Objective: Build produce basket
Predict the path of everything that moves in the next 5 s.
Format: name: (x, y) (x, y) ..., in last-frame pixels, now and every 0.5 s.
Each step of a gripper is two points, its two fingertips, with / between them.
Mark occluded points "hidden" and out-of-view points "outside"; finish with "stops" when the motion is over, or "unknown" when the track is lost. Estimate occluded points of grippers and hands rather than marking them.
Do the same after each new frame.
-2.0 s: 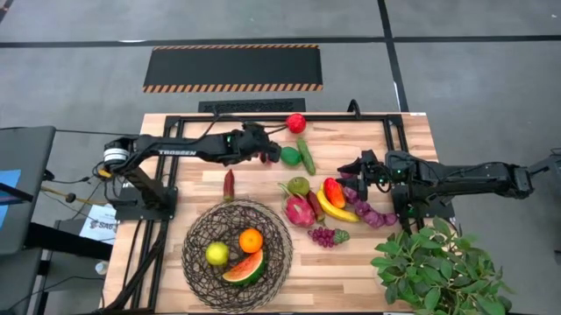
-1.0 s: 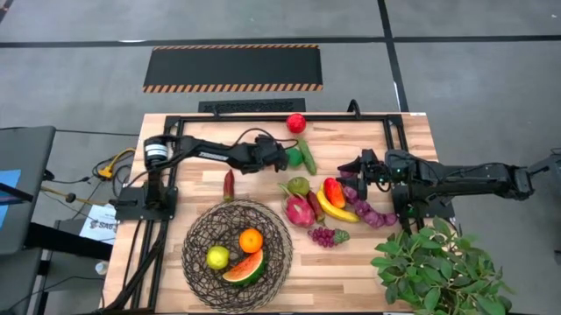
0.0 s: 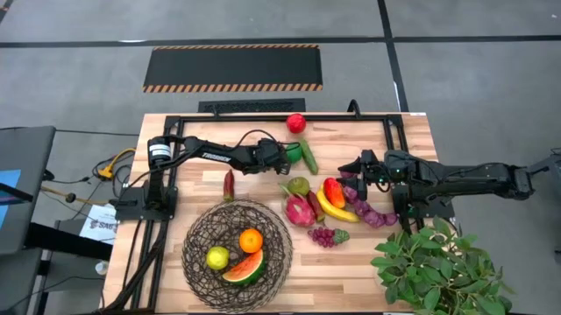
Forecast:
red bell pepper: hidden hidden hidden hidden hidden hidden (238, 231) (231, 229) (226, 229) (227, 237) (227, 237)
dark green lime: (293, 153) (297, 154) (302, 154) (306, 155) stops
robot's left gripper: (270, 157)/(279, 160) (271, 159)/(280, 162) (279, 156)/(288, 160) (284, 160)/(293, 168) (266, 197)/(273, 209) (239, 232)/(244, 245) (227, 228)/(234, 242) (212, 226)/(219, 238) (214, 224)/(223, 239) (221, 217)/(231, 233) (265, 180)/(274, 197)

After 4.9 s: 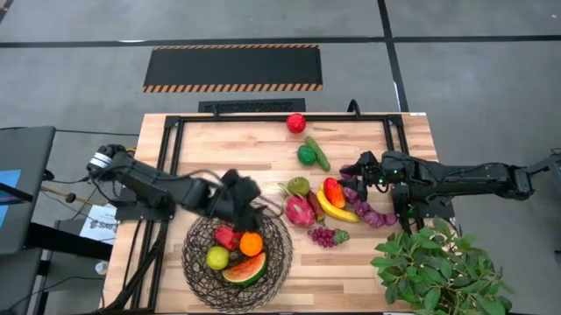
green pear: (298, 186) (298, 186) (298, 186) (298, 186) (298, 186) (298, 186) (298, 186) (297, 185) (299, 182) (303, 175) (294, 186)
robot's left gripper: (257, 188)/(267, 205) (291, 167)/(300, 184) (299, 173)/(306, 192) (255, 150)/(263, 169) (259, 158)/(267, 173) (288, 162)/(295, 176) (301, 161)/(309, 175) (299, 170)/(305, 183) (299, 173)/(301, 178) (305, 165)/(307, 170) (298, 154)/(301, 159)
robot's right gripper: (337, 182)/(340, 172) (337, 182)/(340, 172) (337, 181)/(339, 171) (335, 172)/(336, 161) (335, 172)/(336, 161) (330, 176)/(331, 166) stops

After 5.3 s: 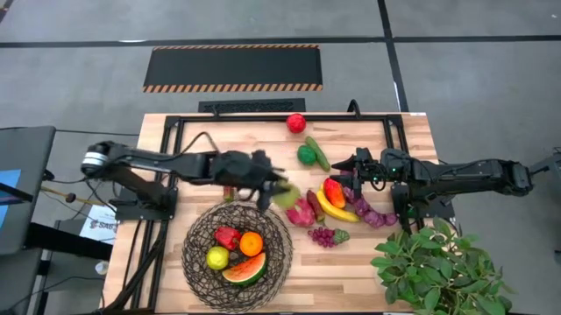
green pear: (286, 195) (257, 248) (245, 256) (239, 259) stops
robot's left gripper: (288, 182)/(289, 188) (263, 233)/(263, 240) (250, 242)/(250, 249) (243, 247)/(244, 254) (241, 252)/(242, 259) (240, 236)/(243, 250) (253, 204)/(259, 219) (292, 189)/(292, 205) (300, 181)/(299, 196) (291, 182)/(286, 195) (290, 183)/(286, 193)

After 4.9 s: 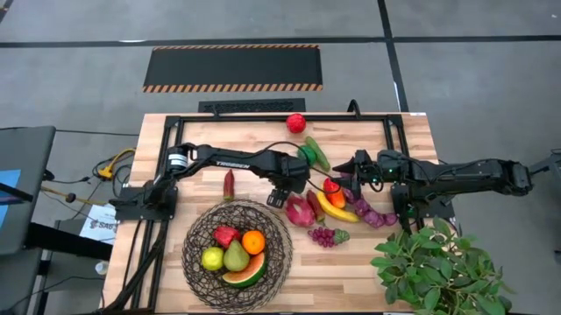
pink dragon fruit: (298, 209) (302, 207) (309, 197) (290, 206) (266, 242) (249, 257) (245, 259) (243, 259) (240, 262) (228, 275) (221, 276)
robot's left gripper: (290, 182)/(285, 193) (286, 189)/(286, 189) (291, 178)/(291, 178) (275, 177)/(275, 178) (251, 212)/(251, 212) (235, 227)/(235, 227) (231, 230)/(231, 230) (227, 231)/(227, 231) (226, 237)/(226, 237) (216, 248)/(216, 248) (212, 244)/(213, 248)

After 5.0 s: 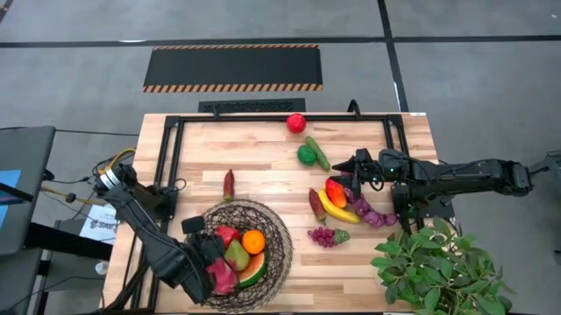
robot's left gripper: (212, 244)/(213, 248) (215, 233)/(219, 244) (217, 214)/(223, 226) (230, 176)/(237, 189) (286, 161)/(292, 179) (305, 157)/(311, 172) (288, 142)/(293, 159) (262, 141)/(267, 159) (279, 159)/(283, 175) (279, 162)/(282, 178) (279, 168)/(281, 184)
robot's right gripper: (330, 178)/(332, 168) (329, 177)/(332, 167) (329, 172)/(330, 161) (330, 168)/(334, 159) (333, 169)/(337, 161) (336, 162)/(344, 154) (346, 158)/(358, 152) (323, 154)/(334, 148) (316, 130)/(327, 124) (297, 126)/(306, 119) (292, 129)/(300, 122)

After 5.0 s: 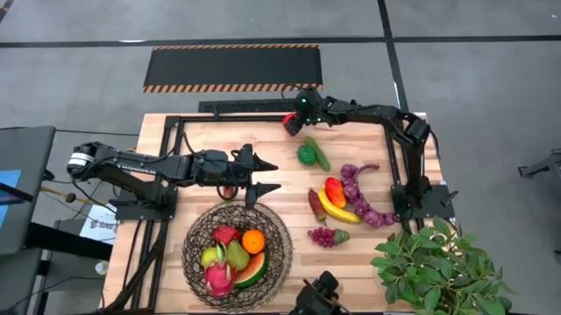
red pomegranate: (292, 123) (280, 137) (281, 154) (281, 164) hidden hidden hidden (287, 198) (267, 242) (265, 255) (267, 255)
dark green lime: (307, 155) (315, 164) (321, 174) (324, 183) stops
green cucumber: (317, 153) (324, 155) (334, 160) (340, 161) stops
yellow banana: (334, 208) (334, 210) (336, 216) stops
robot's left gripper: (279, 168)/(281, 184) (278, 171)/(280, 187) (267, 157)/(275, 172) (283, 151)/(294, 163) (279, 148)/(294, 157) (282, 161)/(295, 169) (292, 165)/(304, 174) (300, 184)/(307, 200) (273, 236)/(276, 256) (273, 242)/(278, 264) (268, 222)/(278, 245)
robot's right gripper: (292, 129)/(300, 122) (298, 156)/(305, 147) (304, 157)/(311, 146) (320, 160)/(327, 147) (323, 172)/(329, 158) (324, 172)/(330, 158) (329, 169)/(336, 155) (361, 155)/(367, 142) (366, 154)/(373, 141) stops

